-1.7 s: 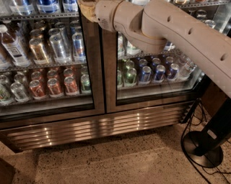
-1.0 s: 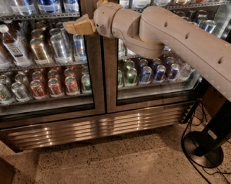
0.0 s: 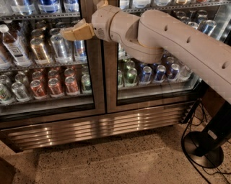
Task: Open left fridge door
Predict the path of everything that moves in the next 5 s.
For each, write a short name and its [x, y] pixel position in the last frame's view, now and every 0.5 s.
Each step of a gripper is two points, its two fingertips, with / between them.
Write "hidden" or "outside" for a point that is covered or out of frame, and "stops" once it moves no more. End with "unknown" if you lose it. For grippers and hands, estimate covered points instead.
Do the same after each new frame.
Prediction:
robot gripper: [60, 32]/[102, 1] [59, 31]/[102, 1] [58, 31]/[99, 1] [56, 32]/[97, 1] [54, 35]/[96, 1] [54, 37]/[95, 1] [54, 36]/[93, 0] [55, 34]/[94, 0] [54, 33]/[93, 0] [54, 33]/[91, 0] [53, 32]/[88, 0]

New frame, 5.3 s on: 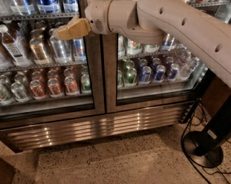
robot gripper: [53, 32]/[88, 0] [55, 31]/[89, 1] [59, 22]/[86, 1] [68, 14]/[83, 1] [75, 9]/[83, 1] [77, 7]/[83, 1] [79, 5]/[83, 1] [79, 6]/[83, 2] [79, 9]/[83, 5] [70, 26]/[84, 10] [71, 27]/[84, 12]

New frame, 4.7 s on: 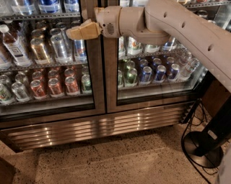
robot gripper: [67, 32]/[84, 12] [73, 24]/[84, 11] [79, 17]/[84, 11] [79, 17]/[84, 11] [72, 24]/[84, 11] [72, 38]/[82, 28] [71, 52]/[79, 45] [59, 56]/[69, 44] [51, 63]/[79, 31] [53, 57]/[93, 14] [49, 47]/[86, 10]

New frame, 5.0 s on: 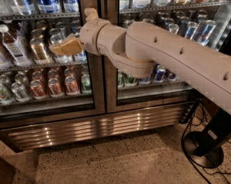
robot gripper: [49, 47]/[86, 10] [62, 47]/[103, 8] [65, 45]/[107, 7] [63, 43]/[105, 7] [58, 47]/[100, 8] [52, 51]/[96, 10] [50, 52]/[95, 11] [51, 46]/[95, 7] [55, 36]/[98, 2] [58, 34]/[101, 1] [57, 36]/[99, 2]

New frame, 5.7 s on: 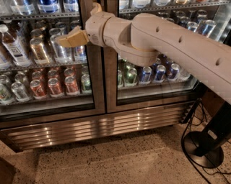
robot gripper: [55, 40]/[95, 4] [50, 43]/[94, 5] [49, 44]/[94, 6] [49, 44]/[94, 6] [50, 44]/[95, 6] [56, 35]/[94, 6] [63, 26]/[94, 6] [67, 20]/[94, 6] [68, 20]/[94, 6] [69, 20]/[94, 6] [71, 20]/[94, 6]

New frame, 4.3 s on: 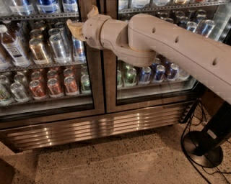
robot gripper: [68, 20]/[94, 6] [71, 20]/[94, 6] [73, 19]/[94, 6] [75, 18]/[94, 7] [77, 18]/[94, 7] [78, 17]/[93, 8] [80, 16]/[89, 10] [81, 15]/[85, 11] stops

